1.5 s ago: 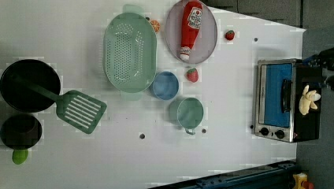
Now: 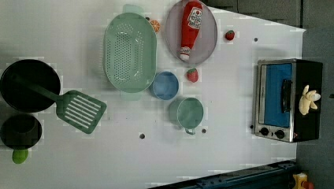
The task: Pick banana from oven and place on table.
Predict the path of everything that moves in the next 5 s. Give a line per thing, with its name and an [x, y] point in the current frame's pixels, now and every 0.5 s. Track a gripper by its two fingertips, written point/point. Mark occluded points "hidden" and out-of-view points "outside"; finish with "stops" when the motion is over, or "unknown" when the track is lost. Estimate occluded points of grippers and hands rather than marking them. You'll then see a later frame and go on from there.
peeled plush banana: [308, 100] [308, 100] [306, 101] [306, 96] [314, 95] [323, 93] [331, 90] [306, 93] [259, 101] [225, 104] [218, 105]
black robot gripper: [329, 97]/[332, 115] [319, 98]/[330, 117] [304, 101]/[316, 119] [301, 97]/[310, 106] [309, 97]/[317, 104] outside outside outside [239, 104]/[247, 110] [231, 102]/[244, 113] [247, 89]/[261, 107]

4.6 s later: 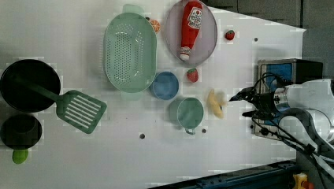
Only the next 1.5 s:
black robot gripper: [229, 101]/[242, 114] [255, 84]/[269, 104] outside outside

